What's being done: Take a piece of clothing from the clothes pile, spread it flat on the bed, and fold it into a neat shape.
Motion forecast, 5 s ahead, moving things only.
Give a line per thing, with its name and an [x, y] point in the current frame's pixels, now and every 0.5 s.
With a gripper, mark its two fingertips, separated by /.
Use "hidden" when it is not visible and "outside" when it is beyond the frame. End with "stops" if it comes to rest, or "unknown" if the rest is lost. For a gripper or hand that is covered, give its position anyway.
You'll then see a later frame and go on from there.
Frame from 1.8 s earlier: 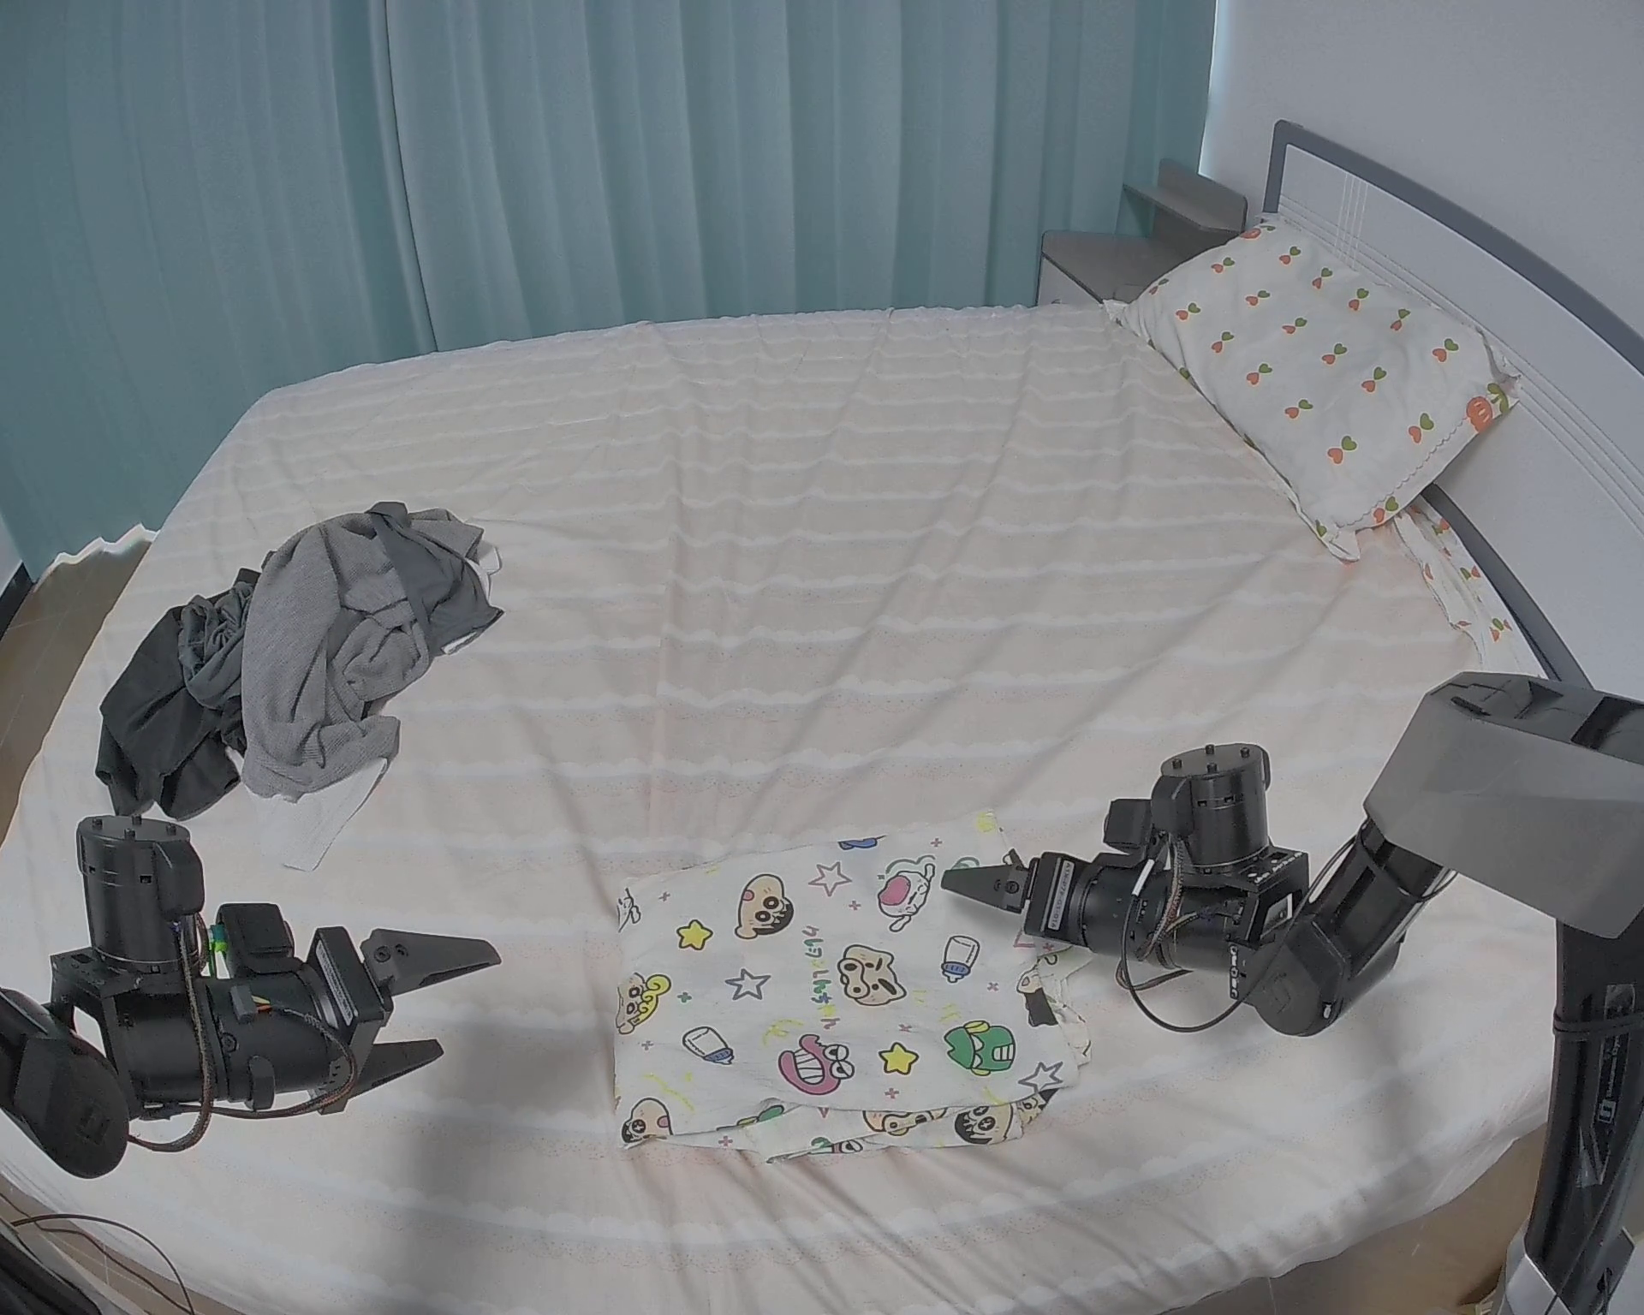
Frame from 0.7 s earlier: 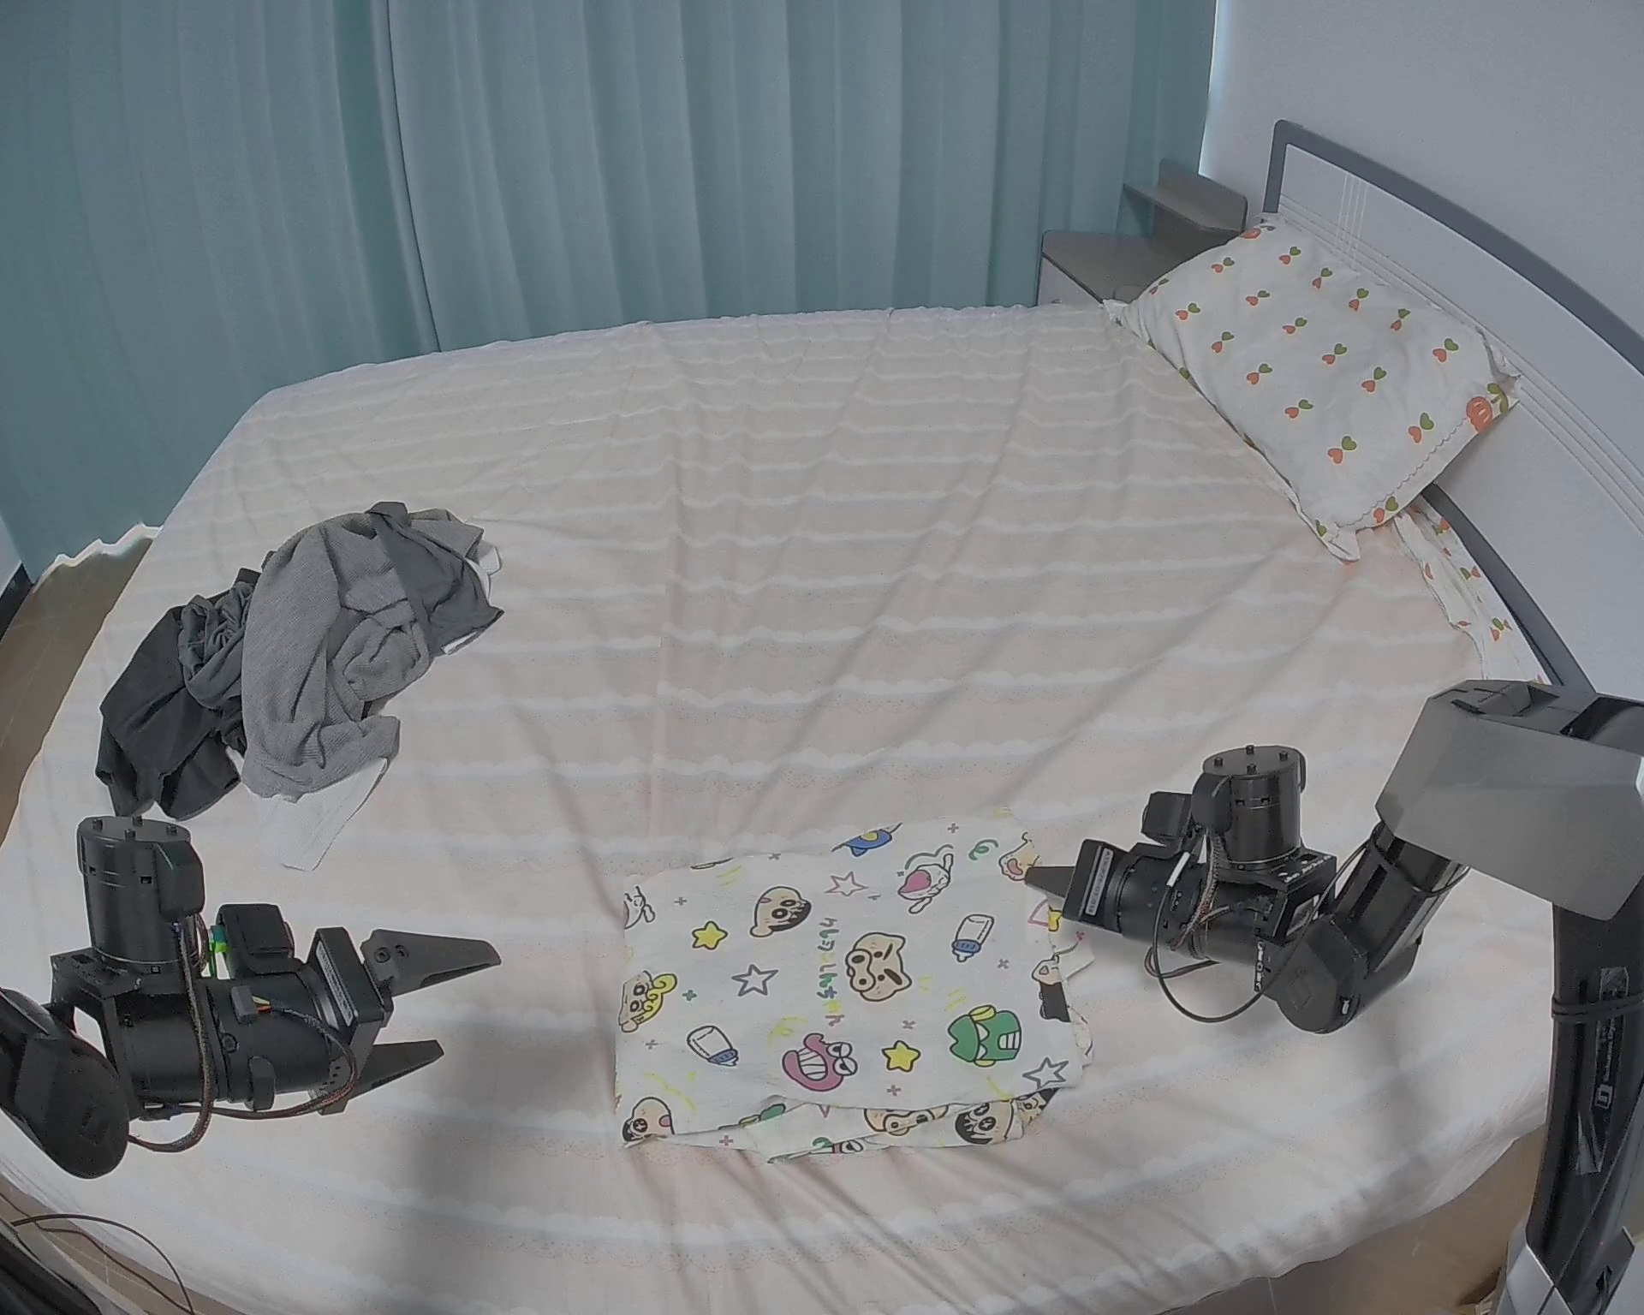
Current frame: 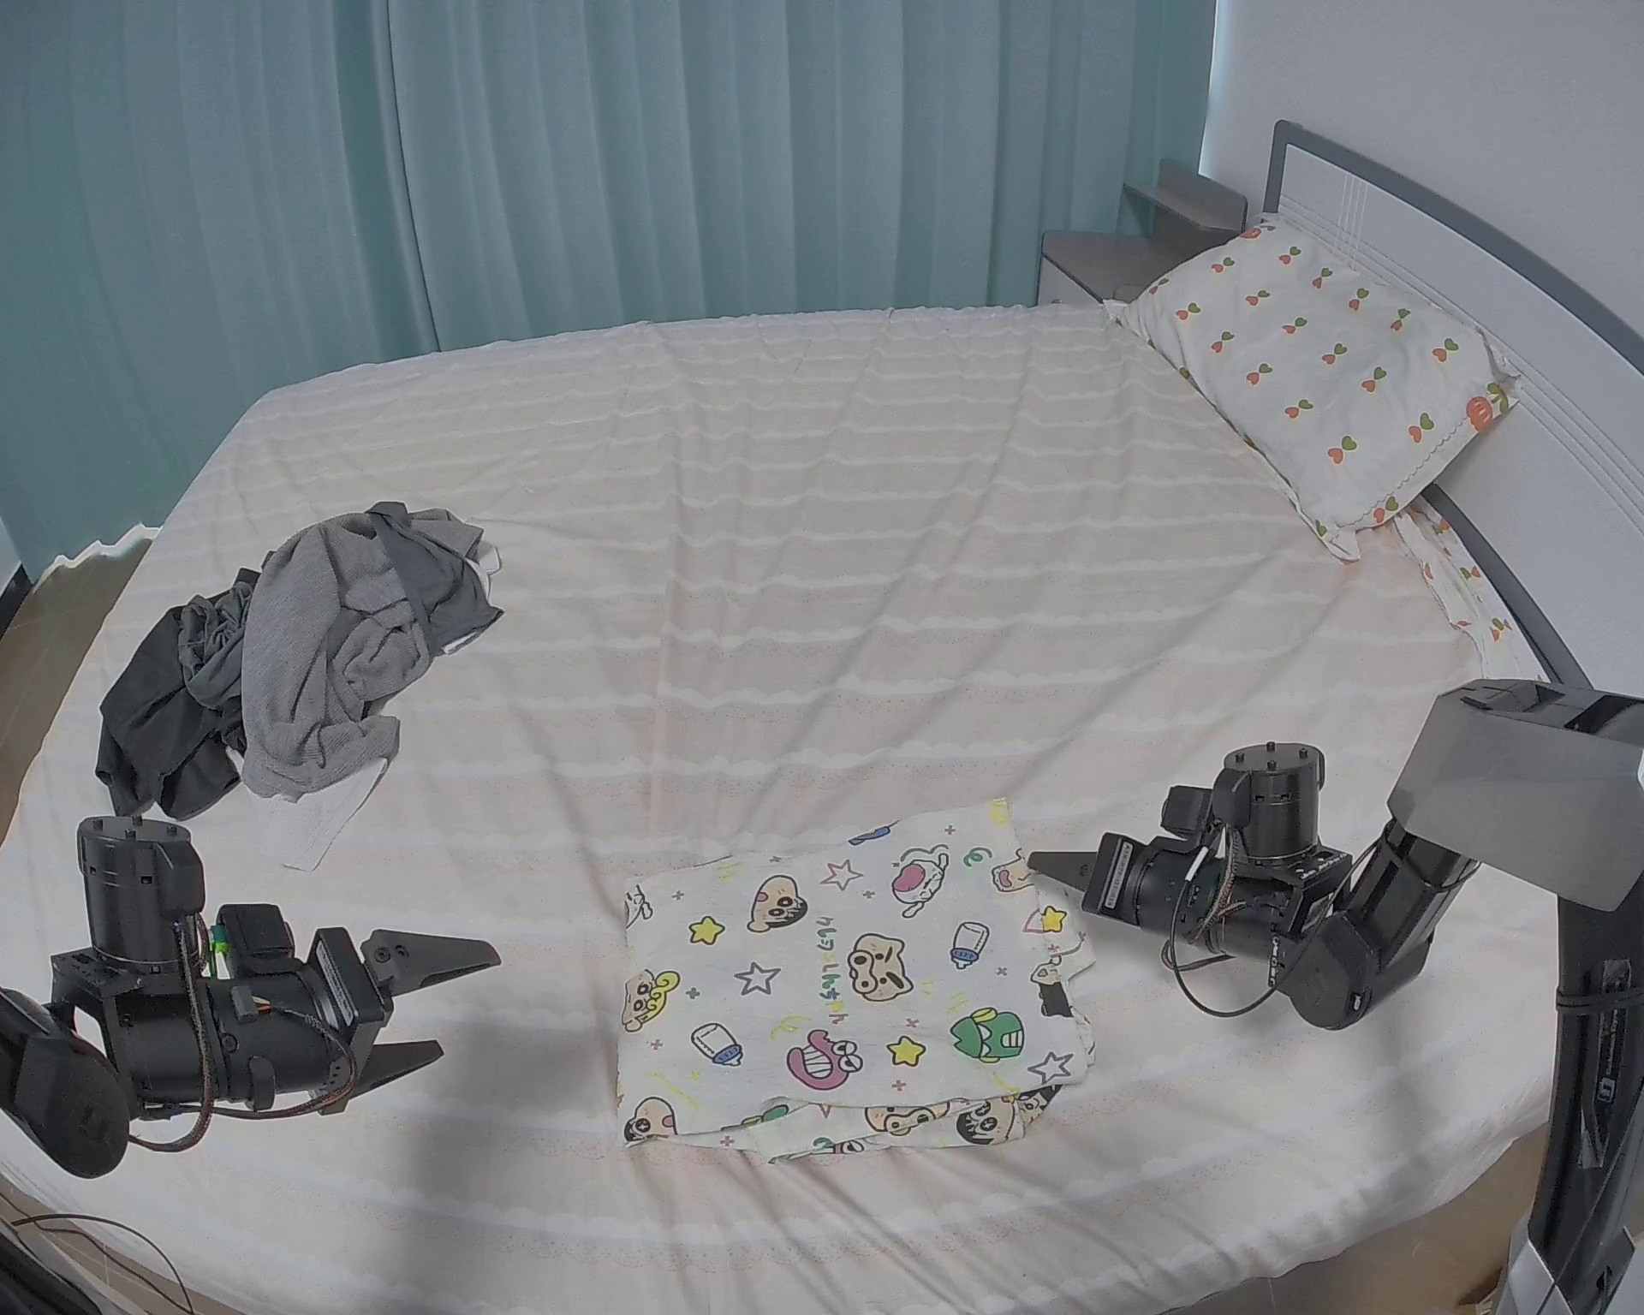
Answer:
white cartoon-print garment: [848, 986] [848, 986] [848, 986] [846, 954] [844, 925] [844, 921] [846, 923] [850, 925] [850, 925] [851, 935] [851, 982]
robot's left gripper: [439, 1048]/[492, 959] [449, 1054]/[502, 966] [465, 1076]/[521, 992] [471, 1084]/[528, 1002] [471, 1084]/[529, 1002] [472, 1086]/[531, 1005] [471, 1088]/[531, 1007] [471, 1091]/[531, 1010] [469, 1087]/[530, 1006] [484, 1091]/[554, 1016] [493, 1106]/[566, 1034]
robot's right gripper: [1028, 860]/[1076, 877] [1042, 923]/[1122, 938] [1018, 971]/[1095, 968] [995, 994]/[1075, 991] [996, 960]/[1075, 962] [986, 991]/[1023, 989] [1047, 1001]/[1051, 1000] [1071, 1019]/[1075, 1019] [1078, 1018]/[1095, 1016] [1092, 1019]/[1162, 1016] [1105, 1012]/[1172, 1011]

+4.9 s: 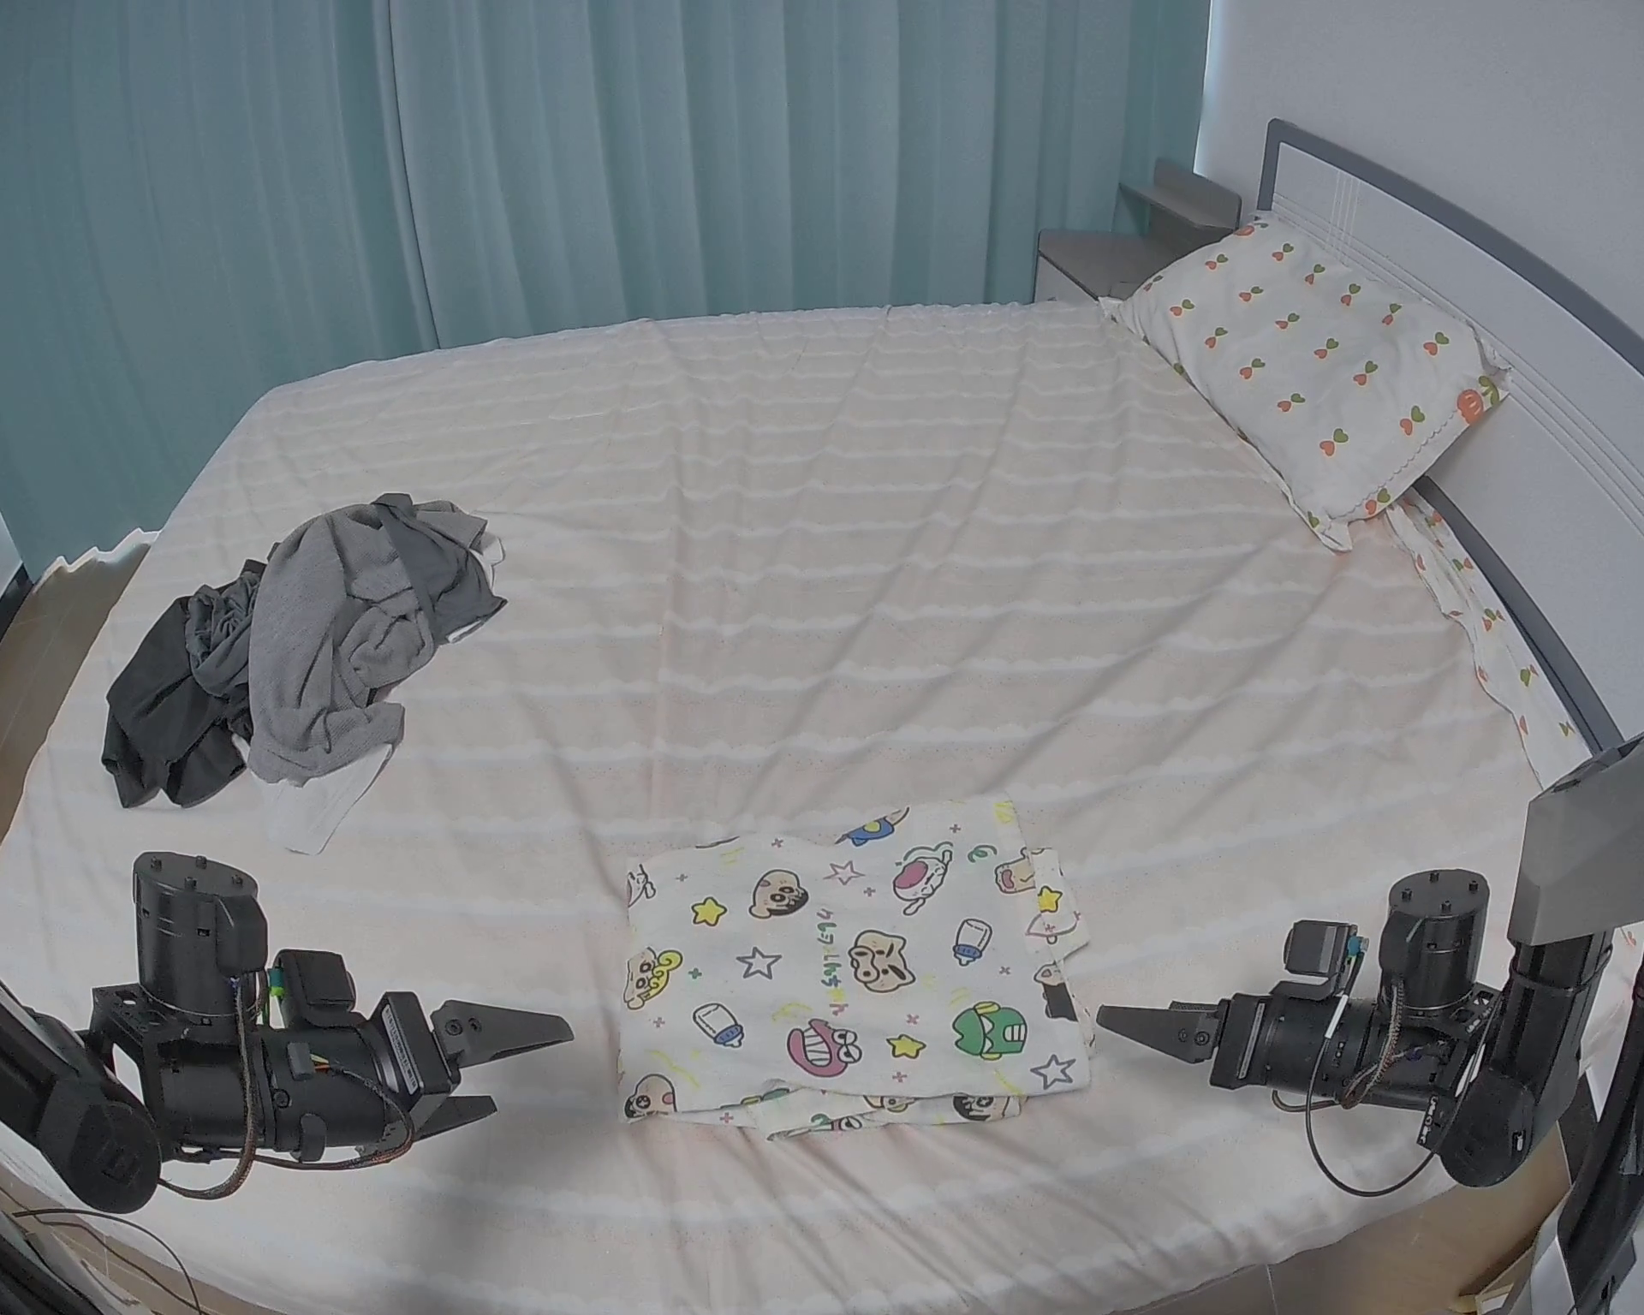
white cartoon-print garment: [853, 976] [841, 1004] [829, 1032] [825, 1043] stops
robot's left gripper: [493, 1105]/[565, 1033] [499, 1109]/[573, 1039] [541, 1055]/[638, 1013] [565, 1058]/[662, 1023] [614, 1065]/[714, 1037] [648, 1075]/[749, 1046] [692, 1075]/[699, 1073] [685, 1062]/[692, 1060] [684, 1064]/[691, 1062] [644, 1080]/[737, 1055] [644, 1068]/[753, 1040]
robot's right gripper: [1104, 1012]/[1172, 1011] [1103, 1012]/[1171, 1012] [1062, 1005]/[1131, 1006] [980, 1020]/[1057, 1020] [948, 1033]/[1027, 1030] [911, 1045]/[992, 1041] [946, 1048]/[950, 1048] stops

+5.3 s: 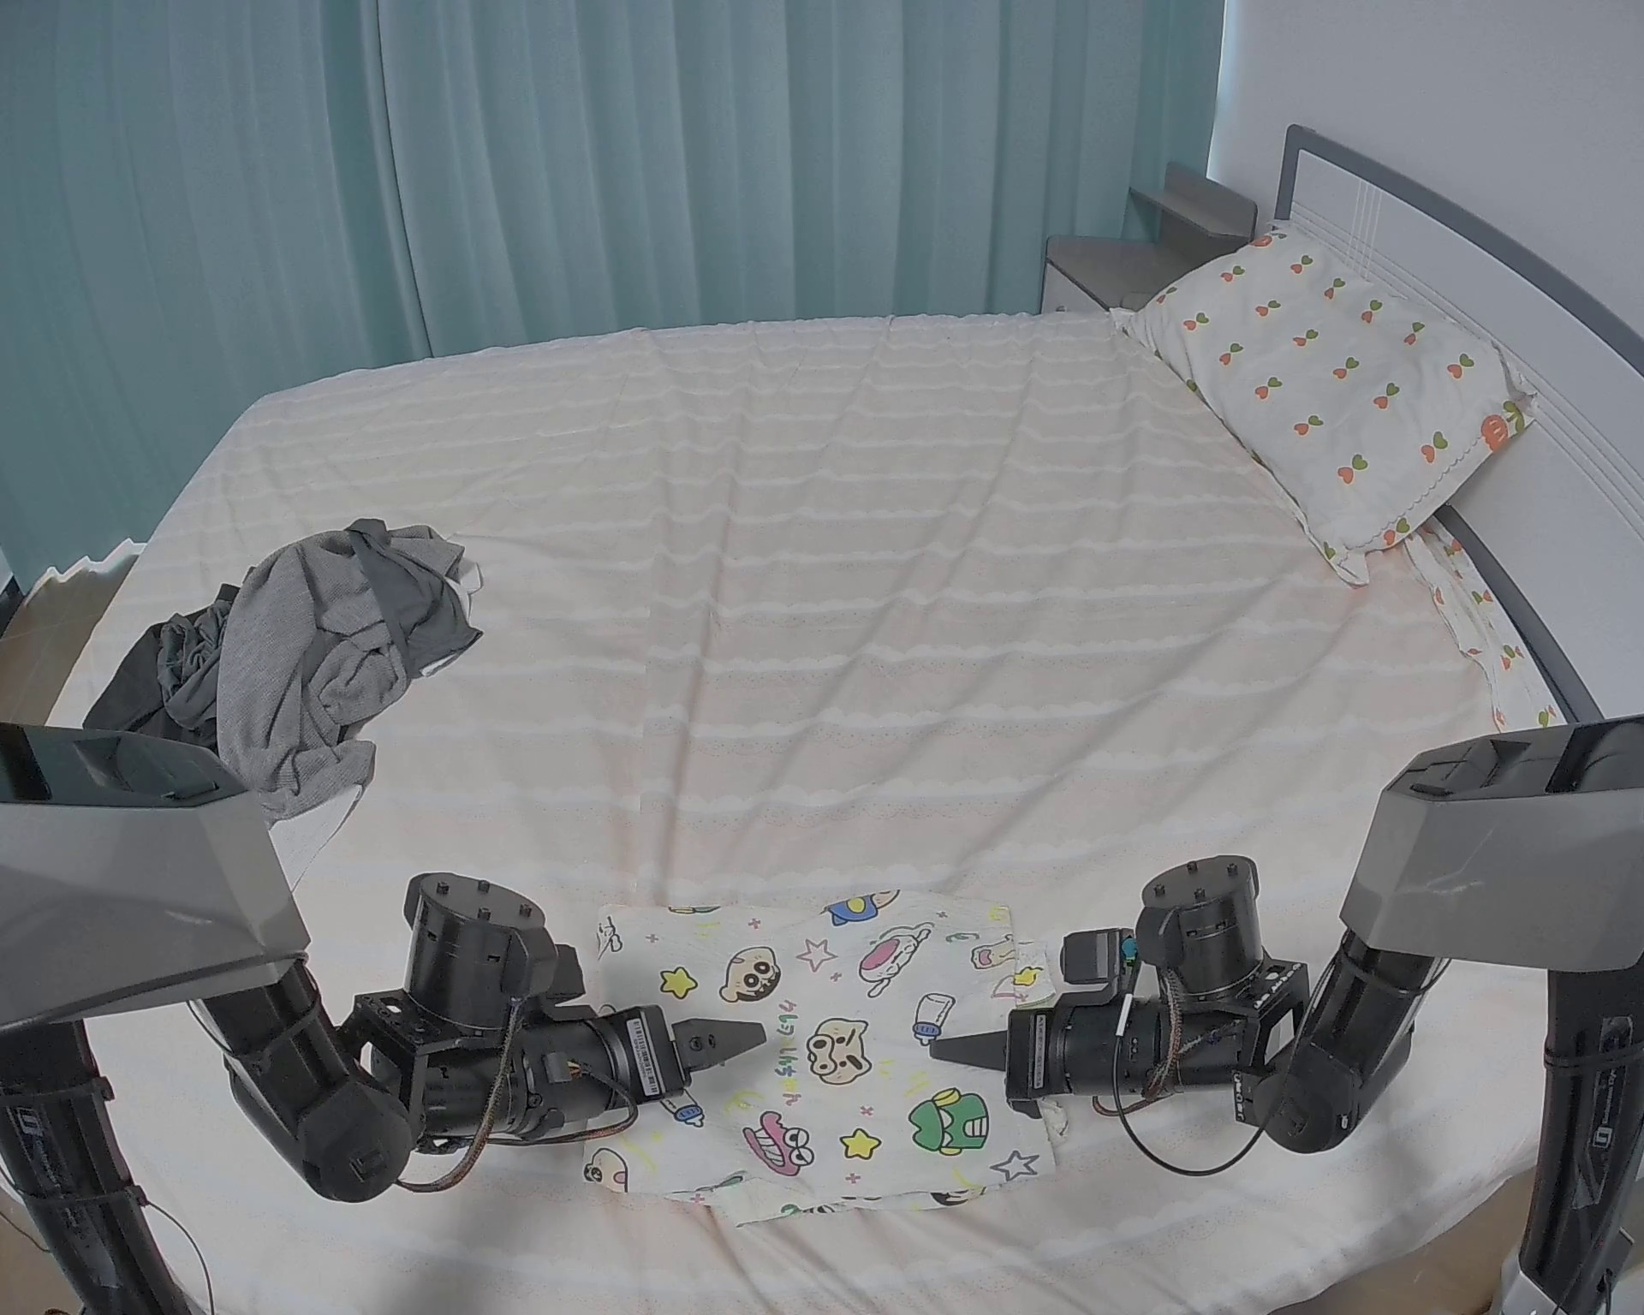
robot's left gripper: [648, 1061]/[758, 1034] [698, 1053]/[705, 1051] [680, 1052]/[687, 1051] [676, 1054]/[682, 1052] [677, 1047]/[684, 1045] [663, 1026]/[670, 1024] [653, 1019]/[659, 1017] [638, 1028]/[645, 1026] [635, 1030]/[641, 1028] [629, 1044]/[639, 1042] [557, 1091]/[667, 1063]
robot's right gripper: [935, 1046]/[940, 1046] [935, 1047]/[940, 1047] [933, 1036]/[938, 1035] [935, 1042]/[940, 1041] [933, 1038]/[938, 1037] [928, 1037]/[933, 1036] [923, 1035]/[927, 1034] [909, 1037]/[914, 1037] [906, 1039]/[911, 1039] [909, 1049]/[913, 1049] [882, 1084]/[963, 1073]

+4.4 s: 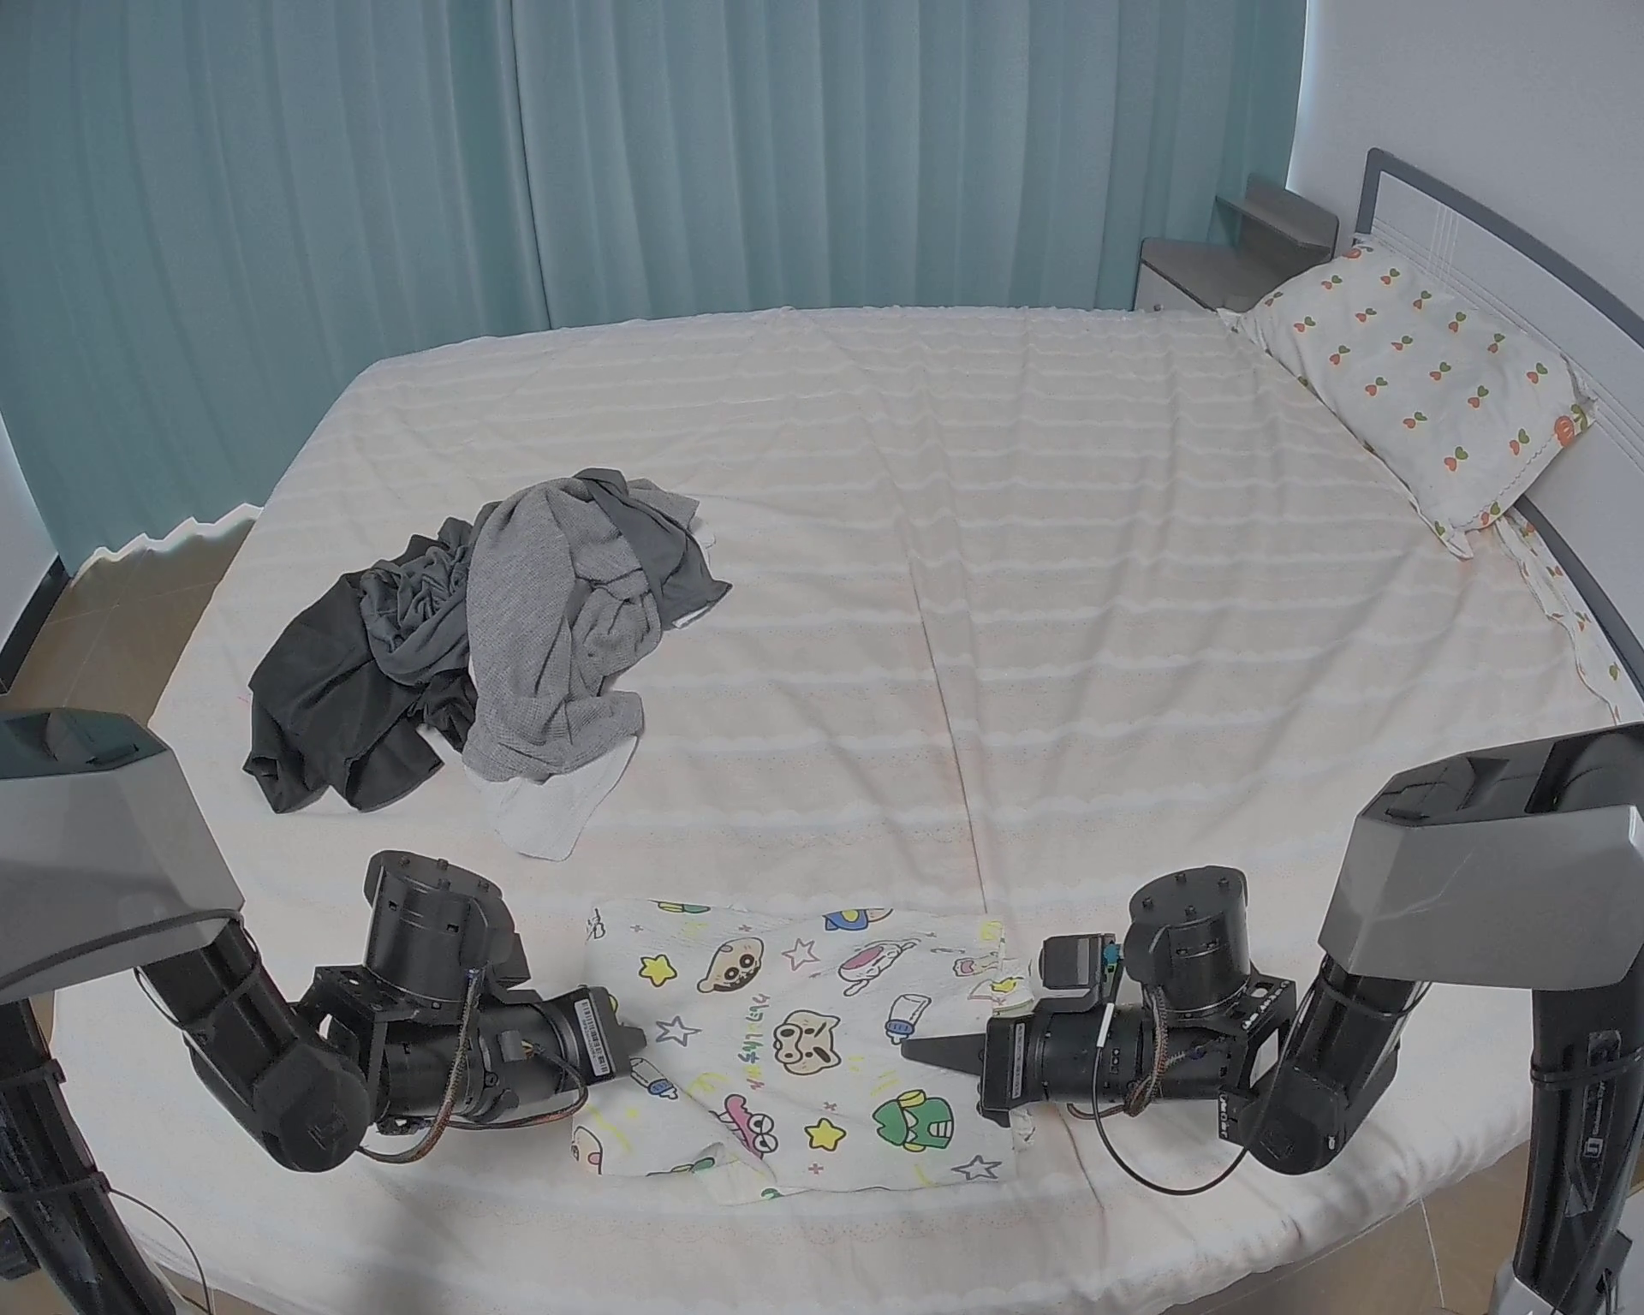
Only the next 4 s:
robot's left gripper: [632, 1041]/[639, 1039] [566, 1080]/[675, 1048] [531, 1145]/[644, 1126] [513, 1192]/[628, 1179] [501, 1169]/[616, 1153] [366, 1003]/[480, 975] [96, 962]/[197, 970] outside/[32, 1042] [54, 1086]/[161, 1130]
robot's right gripper: [908, 1046]/[913, 1045] [879, 1076]/[954, 1065] [916, 1123]/[1008, 1114] [954, 1145]/[1063, 1119] [960, 1093]/[1075, 1077] [1112, 950]/[1223, 932] [1481, 881]/[1561, 860] [1608, 1025]/outside [1537, 1117]/[1628, 1043]

